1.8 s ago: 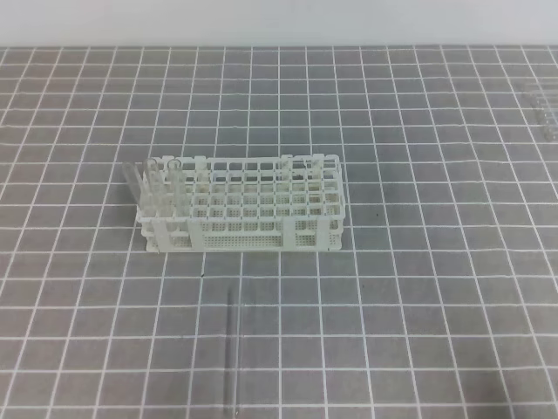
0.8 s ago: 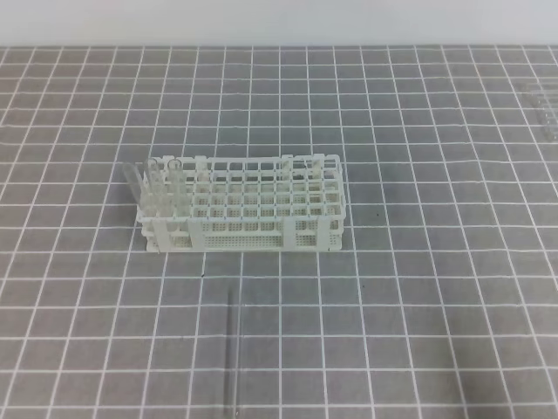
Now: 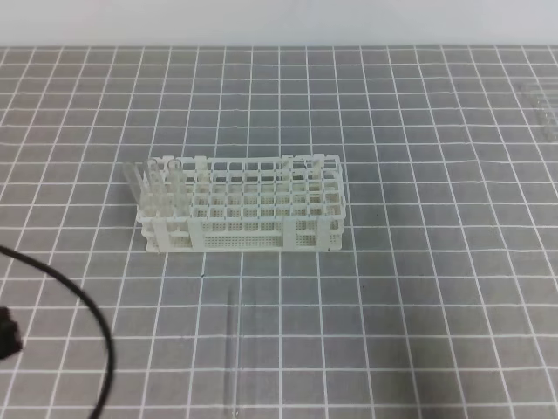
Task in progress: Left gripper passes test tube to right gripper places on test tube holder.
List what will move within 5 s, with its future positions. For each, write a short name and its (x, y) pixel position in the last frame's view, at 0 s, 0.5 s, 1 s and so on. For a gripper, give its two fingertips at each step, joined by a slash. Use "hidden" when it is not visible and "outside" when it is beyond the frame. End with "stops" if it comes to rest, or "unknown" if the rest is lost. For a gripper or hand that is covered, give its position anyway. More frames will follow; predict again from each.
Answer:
clear glass test tube: (233, 351) (233, 351) (233, 351) (233, 351) (233, 351) (232, 351) (232, 349) (232, 295) (222, 220) (205, 203) (200, 177)
left gripper: outside outside (209, 354)/(258, 374) (207, 356)/(261, 377) (204, 364)/(262, 384) (206, 380)/(248, 394) (214, 384)/(238, 392) (208, 334)/(224, 343) (201, 260)/(219, 275) (198, 247)/(219, 260) (199, 223)/(218, 235)
right gripper: outside outside outside outside outside outside outside outside outside (427, 281)/(431, 264) (313, 258)/(323, 241)

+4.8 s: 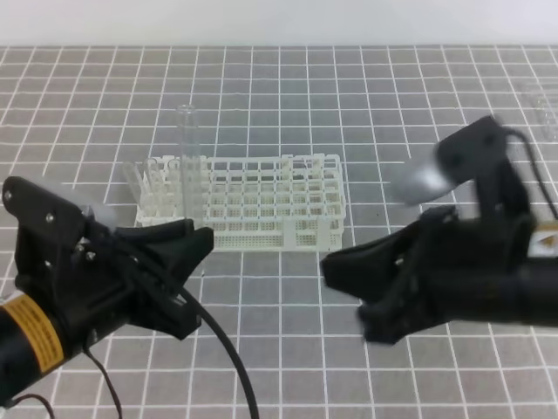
clear glass test tube: (190, 177) (214, 178) (238, 178) (262, 179) (262, 180) (262, 180) (263, 178) (266, 182) (266, 182) (271, 182) (303, 197)
left gripper: (189, 223)/(210, 235) (212, 221)/(231, 235) (236, 219)/(251, 234) (259, 217)/(272, 234) (259, 218)/(272, 234) (259, 218)/(272, 234) (259, 216)/(272, 232) (262, 219)/(275, 236) (262, 219)/(275, 236) (258, 209)/(294, 252) (209, 240)/(232, 272)
right gripper: (324, 275)/(328, 260) (295, 233)/(315, 212) (266, 191)/(303, 165) (237, 149)/(290, 117) (222, 142)/(274, 113) (227, 134)/(276, 109) (235, 131)/(267, 119) (236, 129)/(263, 121) (236, 129)/(263, 121) (239, 128)/(267, 121) (269, 138)/(296, 130)

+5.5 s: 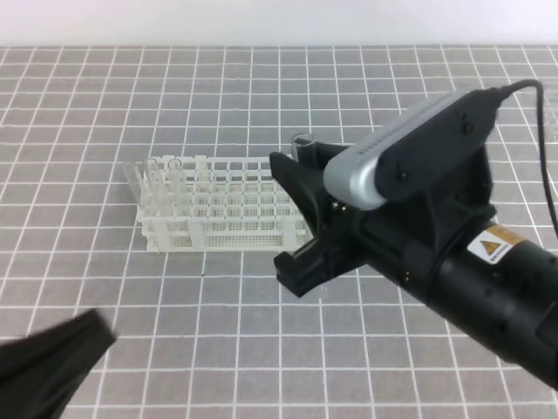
clear glass test tube: (312, 216) (315, 218) (325, 212) (342, 201) (299, 147) (240, 141) (192, 150) (193, 156) (194, 161) (194, 154) (193, 153)
left gripper: (94, 312)/(112, 336) (62, 343)/(79, 359) (48, 345)/(65, 359) (45, 343)/(62, 357) (40, 342)/(58, 356) stops
right gripper: (274, 157)/(301, 144) (274, 160)/(302, 146) (286, 155)/(313, 142) (308, 144)/(335, 133) (268, 93)/(292, 82) (210, 90)/(233, 81) (164, 102)/(185, 93) (165, 110)/(186, 102) (166, 116)/(187, 109) (166, 108)/(187, 100) (165, 108)/(186, 100)

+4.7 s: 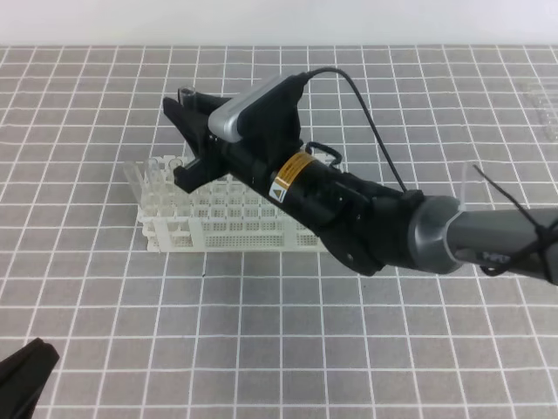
clear glass test tube: (194, 149) (193, 156) (192, 159) (191, 163) (193, 170) (194, 174) (195, 186) (197, 199) stops
right gripper: (166, 101)/(187, 94) (164, 112)/(185, 103) (162, 116)/(183, 108) (162, 122)/(183, 113) (166, 130)/(186, 121) (170, 124)/(190, 116) (187, 93)/(201, 82) (205, 63)/(212, 49) (365, 192)/(373, 180) (453, 199)/(460, 188) outside

